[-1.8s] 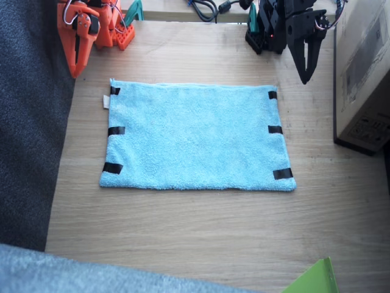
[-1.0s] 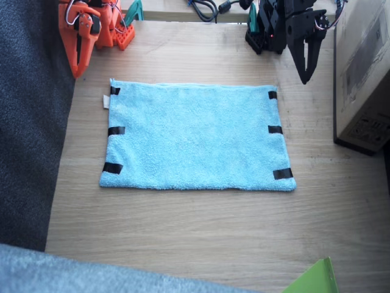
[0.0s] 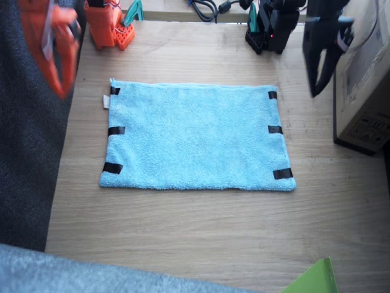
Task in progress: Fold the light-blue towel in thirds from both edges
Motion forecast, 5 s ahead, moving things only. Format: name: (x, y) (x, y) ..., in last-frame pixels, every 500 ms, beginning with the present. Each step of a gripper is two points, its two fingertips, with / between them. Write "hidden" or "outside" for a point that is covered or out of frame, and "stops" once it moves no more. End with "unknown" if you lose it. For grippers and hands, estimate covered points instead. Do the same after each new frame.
left gripper: (63, 98)/(66, 95) (90, 116)/(109, 113) (98, 121)/(119, 118) (104, 124)/(123, 119) (106, 125)/(125, 120) stops
right gripper: (313, 97)/(316, 96) (305, 103)/(317, 102) (300, 103)/(313, 103) (298, 102)/(311, 102) (293, 102)/(308, 103) (288, 103)/(305, 105) (277, 108)/(296, 111) (271, 109)/(289, 113) (273, 115)/(291, 118) (273, 118)/(290, 121) (272, 118)/(288, 122)

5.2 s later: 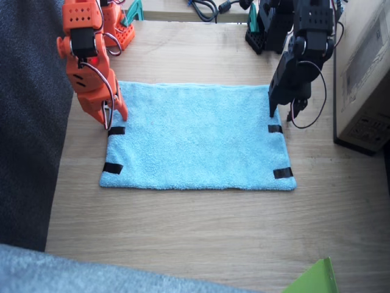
light-blue towel: (196, 137) (196, 137) (197, 138) (197, 138) (196, 138) (196, 138) (196, 138) (201, 138) (211, 137) (218, 137) (221, 136)
left gripper: (107, 126)/(126, 121) (107, 126)/(126, 121) (108, 126)/(126, 121) (109, 126)/(126, 121) (116, 124)/(122, 122) (117, 123)/(122, 122) (116, 116)/(122, 113) (134, 105)/(139, 102) (161, 103)/(165, 99) (174, 105)/(181, 95) (181, 105)/(192, 88)
right gripper: (271, 118)/(288, 121) (272, 121)/(288, 124) (272, 123)/(288, 127) (272, 125)/(286, 128) (272, 124)/(277, 124) stops

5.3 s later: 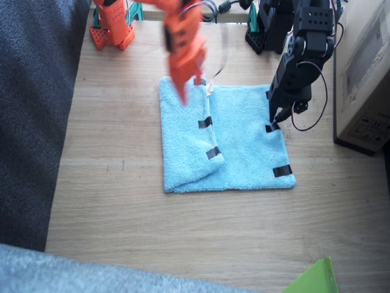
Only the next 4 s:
light-blue towel: (222, 136) (223, 136) (218, 135) (208, 136) (205, 136) stops
left gripper: (185, 106)/(199, 84) (136, 128)/(158, 113) (139, 126)/(161, 112) (138, 127)/(161, 113) (138, 127)/(161, 113) (126, 127)/(142, 117) (102, 110)/(108, 106) (83, 86)/(87, 85) (75, 78)/(81, 77)
right gripper: (272, 123)/(275, 122) (274, 114)/(277, 114) (255, 101)/(258, 102) (232, 106)/(237, 108) (213, 103)/(222, 114) (255, 103)/(263, 110) (308, 97)/(311, 96) (313, 87)/(315, 86) (307, 82)/(309, 82)

